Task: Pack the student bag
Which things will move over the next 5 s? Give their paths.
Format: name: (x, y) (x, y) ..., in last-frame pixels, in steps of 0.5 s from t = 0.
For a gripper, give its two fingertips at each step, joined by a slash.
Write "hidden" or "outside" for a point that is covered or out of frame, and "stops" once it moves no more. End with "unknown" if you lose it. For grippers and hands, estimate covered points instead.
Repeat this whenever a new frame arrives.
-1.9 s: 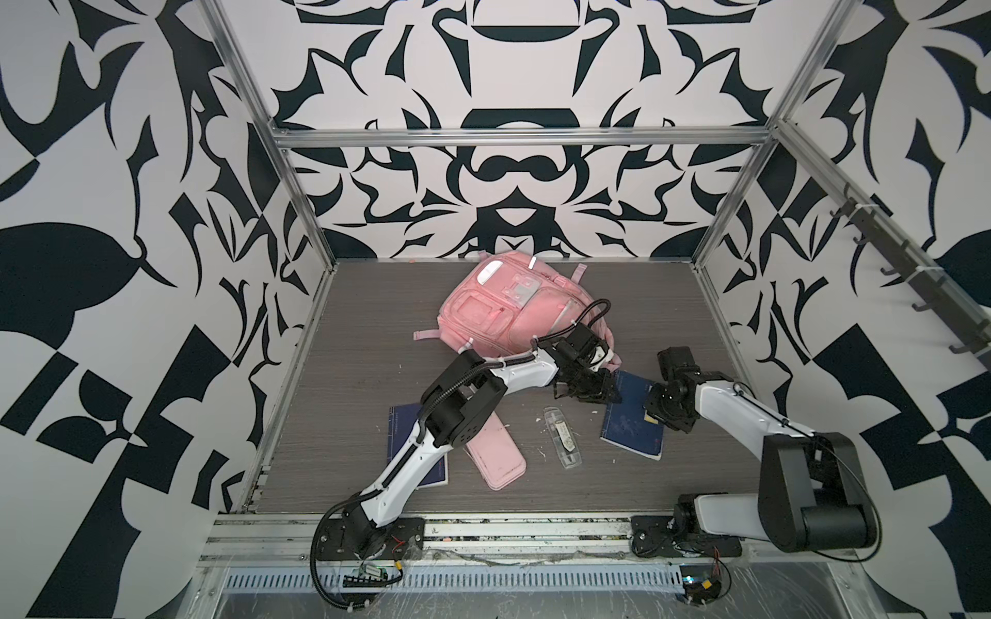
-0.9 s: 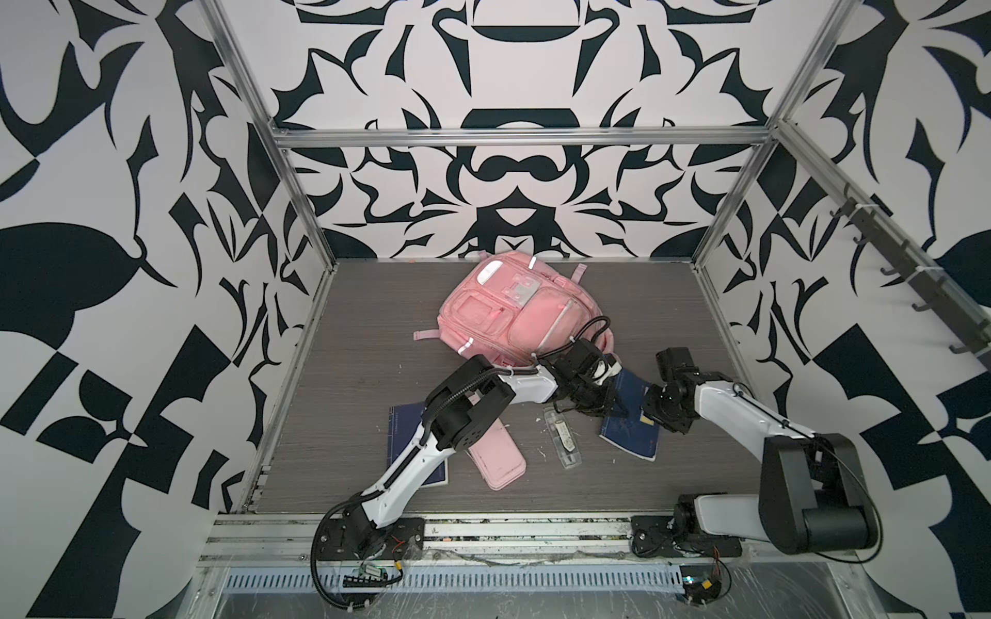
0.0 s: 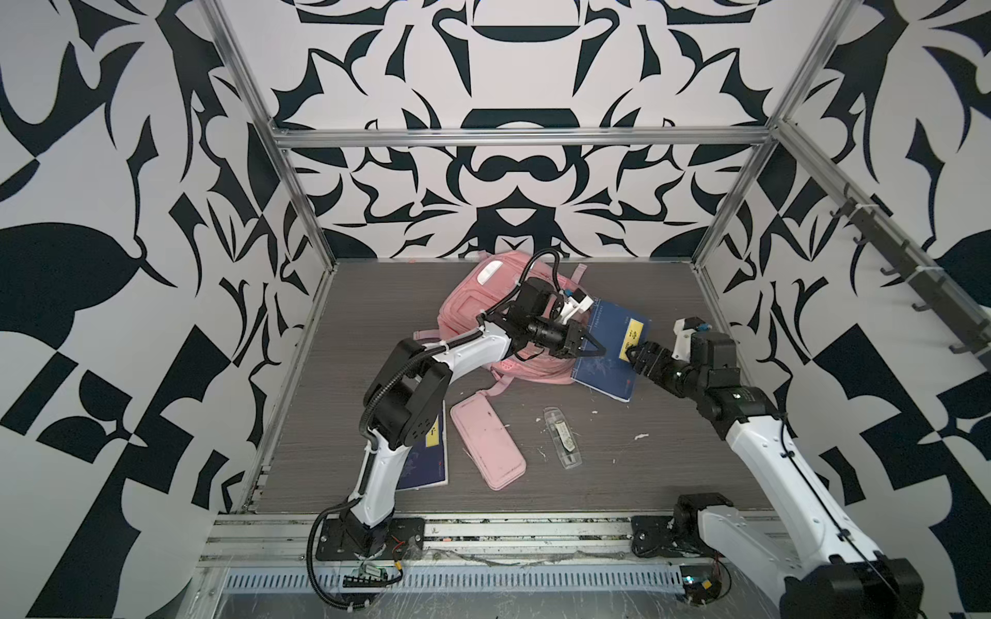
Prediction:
blue book with yellow label: (610, 351) (593, 348) (595, 342) (588, 338) (579, 334) (574, 330) (574, 328) (574, 330) (576, 331) (586, 331) (610, 333)
robot's left gripper: (604, 354)/(605, 354) (586, 351)/(587, 351) (585, 345)/(586, 344) (578, 340)/(579, 339) (569, 336)/(570, 335) (569, 334)/(570, 333) (568, 334)/(569, 333) (568, 337)/(569, 336) (568, 338)/(569, 337) (558, 340)/(569, 337) (566, 340)/(580, 343)
robot's right gripper: (628, 351)/(653, 367) (609, 329)/(627, 342) (599, 331)/(613, 343) (599, 331)/(605, 338) (594, 337)/(607, 350) (579, 338)/(588, 349) (582, 336)/(589, 342) (584, 333)/(589, 337) (587, 337)/(588, 337) (594, 336)/(595, 337) (633, 335)/(635, 336)

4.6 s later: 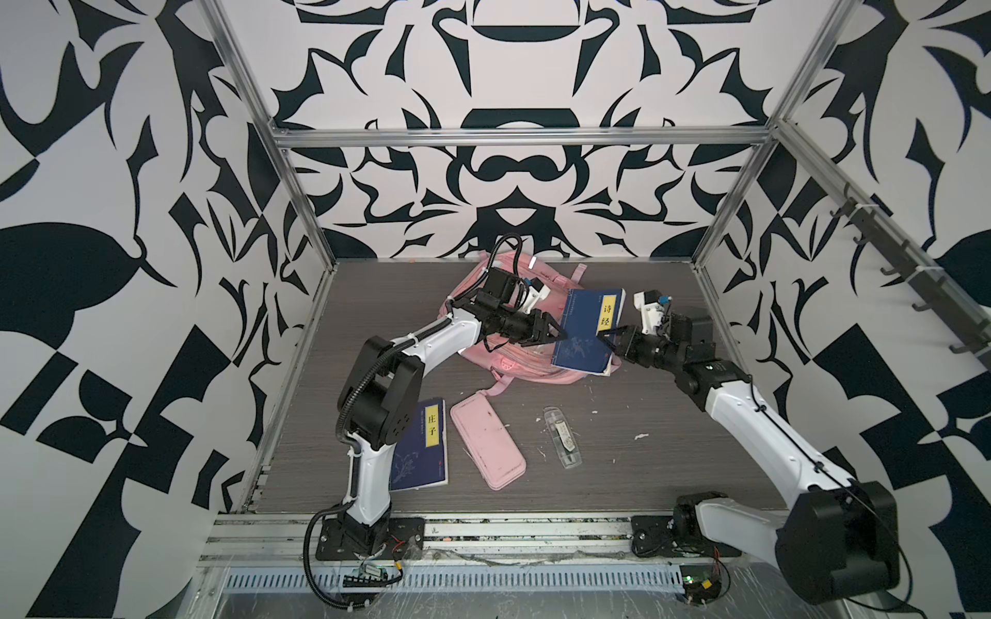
pink backpack: (522, 314) (522, 314) (522, 314) (522, 314) (522, 314) (522, 314) (527, 318) (539, 328) stops
blue book with yellow label: (588, 331) (616, 333) (643, 336) (641, 336) (639, 337) (637, 335) (634, 334) (624, 333) hidden hidden hidden
robot's left gripper: (556, 340)/(567, 338) (568, 341)/(583, 347) (554, 344)/(569, 354) (561, 339)/(573, 349) (560, 345)/(563, 348) (560, 334)/(560, 335) (555, 311)/(556, 312) (553, 293)/(554, 293) (544, 282)/(545, 283) stops
robot's right gripper: (600, 334)/(601, 335) (637, 335)/(639, 337) (647, 339)/(649, 341) (648, 340)/(650, 341) (645, 342)/(648, 343) (642, 341)/(644, 342) (639, 339)/(642, 340) (633, 337)/(635, 339) (604, 330)/(606, 331) (565, 314)/(566, 316) (543, 309)/(544, 311)

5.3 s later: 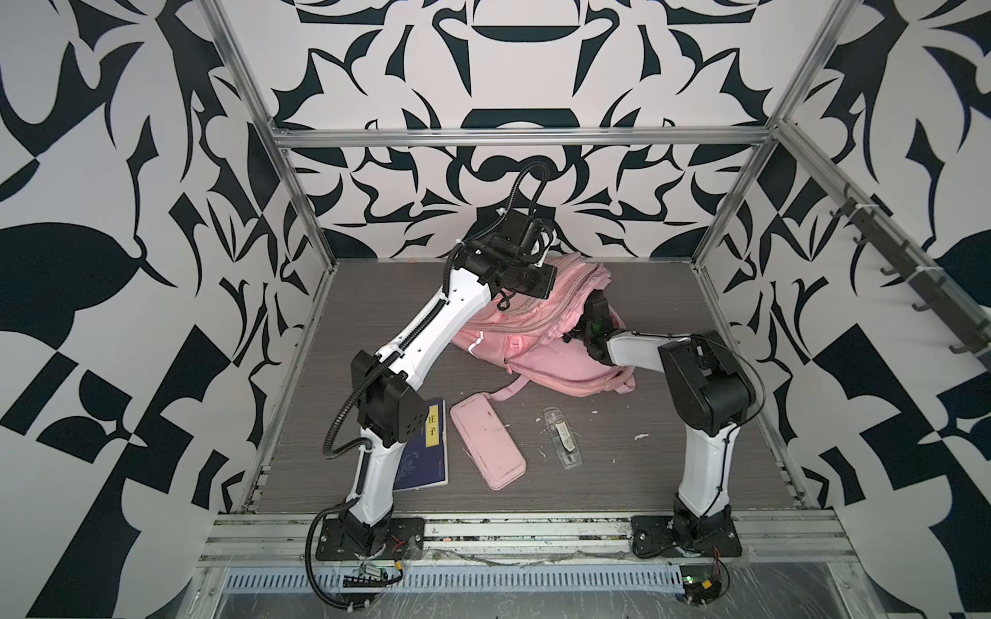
pink backpack: (545, 325) (545, 322) (545, 322) (543, 321) (533, 316) (520, 312) stops
robot's left gripper: (549, 283)/(551, 284) (547, 278)/(548, 278) (544, 278)/(545, 278) (543, 275)/(544, 276) (544, 290)/(545, 290) (546, 313)/(548, 313) (521, 317)/(543, 321) (456, 333)/(484, 332) (407, 381)/(439, 369) (381, 428)/(406, 402) (381, 441)/(406, 414)
robot's right gripper: (537, 310)/(538, 312) (530, 306)/(532, 308) (523, 313)/(536, 323) (549, 315)/(564, 325) (585, 347)/(601, 354) (588, 349)/(605, 355) (573, 348)/(592, 353) (529, 362)/(548, 363) (479, 392)/(497, 388) (446, 421)/(465, 414) (441, 446)/(459, 436)

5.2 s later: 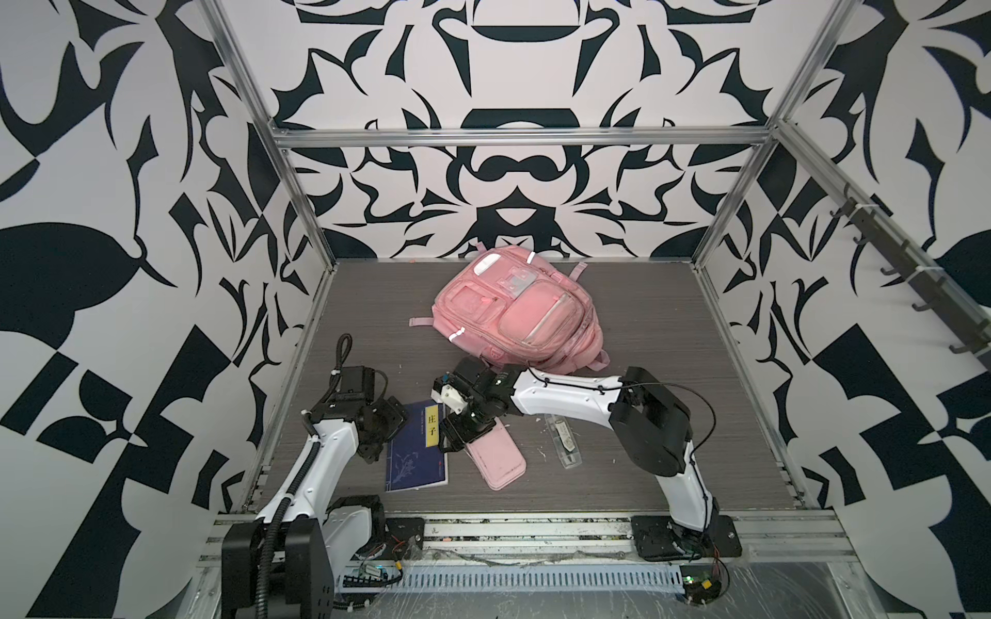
navy book with yellow label: (417, 444) (418, 444) (425, 444) (435, 441) (436, 441) (436, 441) (437, 441) (438, 439) (441, 436) (444, 431) (446, 428)
pink pencil case: (488, 441) (495, 442) (516, 444) stops
robot's left gripper: (382, 446)/(406, 419) (386, 452)/(409, 424) (392, 454)/(412, 425) (404, 453)/(426, 426) (404, 450)/(423, 429) (404, 449)/(422, 429) (404, 448)/(422, 429) (406, 446)/(426, 428) (413, 442)/(427, 431) (416, 434)/(429, 425) (427, 427)/(437, 420)
robot's right gripper: (440, 450)/(458, 440) (450, 453)/(468, 440) (467, 449)/(485, 435) (470, 437)/(489, 428) (461, 421)/(480, 416) (454, 432)/(469, 426) (460, 431)/(465, 428) (460, 431)/(464, 428) stops

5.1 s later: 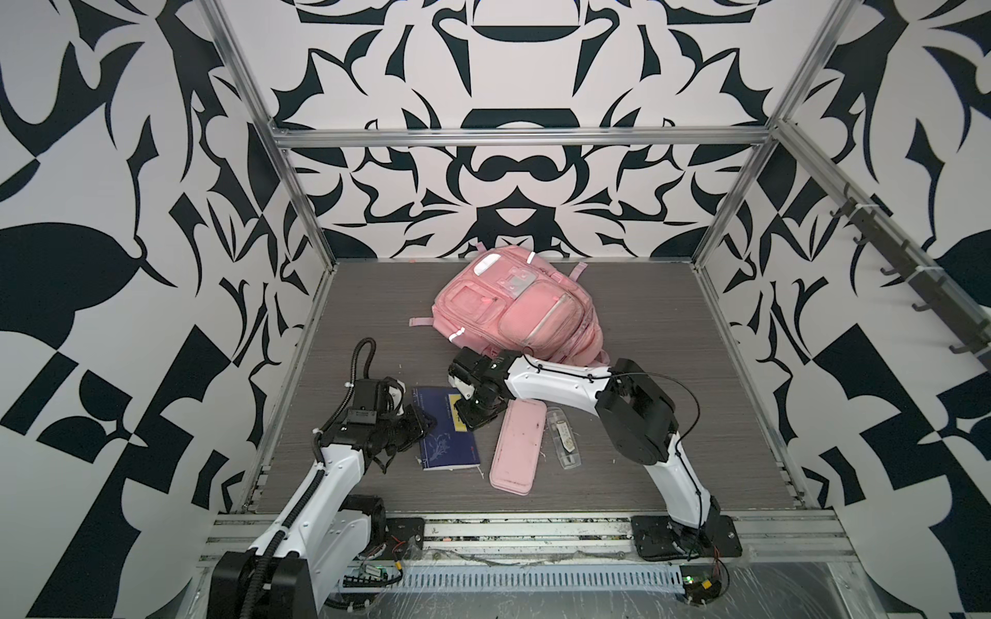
navy book with yellow label: (446, 427) (448, 426) (457, 393) (471, 369) (477, 359) (478, 357) (476, 360) (475, 365) (473, 365) (505, 346) (564, 321)
robot's left gripper: (428, 429)/(437, 423) (434, 422)/(436, 420) (447, 388)/(449, 386) (462, 361)/(463, 360) (466, 353)/(468, 351) (467, 352)/(468, 351) (464, 357)/(466, 356) (463, 361)/(465, 359) (461, 362)/(465, 358) (454, 355)/(465, 347) (473, 342)/(488, 337)
robot's right gripper: (467, 427)/(471, 425) (465, 427)/(476, 420) (485, 378)/(499, 375) (495, 358)/(511, 361) (488, 355)/(500, 362) (484, 351)/(489, 358) (489, 354)/(492, 358) (490, 364)/(493, 366) (490, 364)/(491, 364) (507, 348)/(508, 349) (578, 320)/(579, 322)

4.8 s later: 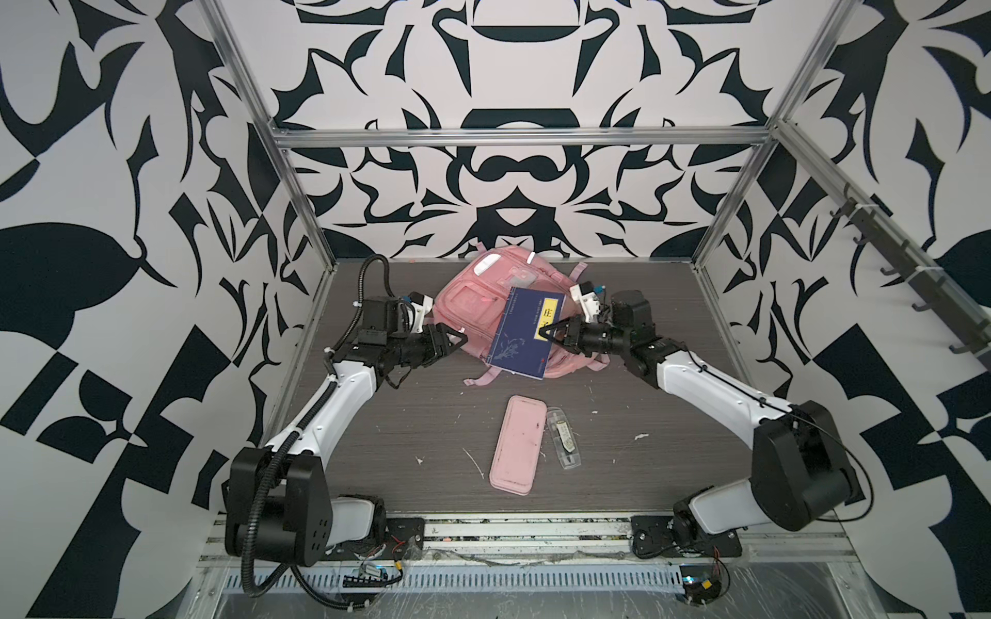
pink backpack: (519, 311) (519, 311) (519, 311) (518, 311) (518, 311) (520, 312) (524, 320) (532, 326) stops
navy book with yellow label: (526, 333) (595, 326) (631, 335) (633, 341) (632, 344) (628, 347) (592, 344) (559, 328) (541, 317) hidden hidden
robot's left gripper: (455, 347)/(468, 340) (500, 336)/(516, 335) (546, 343)/(562, 348) (551, 349)/(565, 356) (559, 354)/(559, 354) (559, 318)/(559, 318) (550, 306)/(550, 306) (540, 298)/(540, 298) stops
robot's right gripper: (540, 331)/(542, 332) (618, 320)/(620, 322) (645, 338)/(646, 340) (646, 342)/(647, 344) (644, 345)/(646, 347) (641, 348)/(642, 350) (605, 344)/(606, 346) (570, 326)/(571, 328) (540, 315)/(541, 317) (518, 307)/(519, 309) (513, 303)/(513, 305)

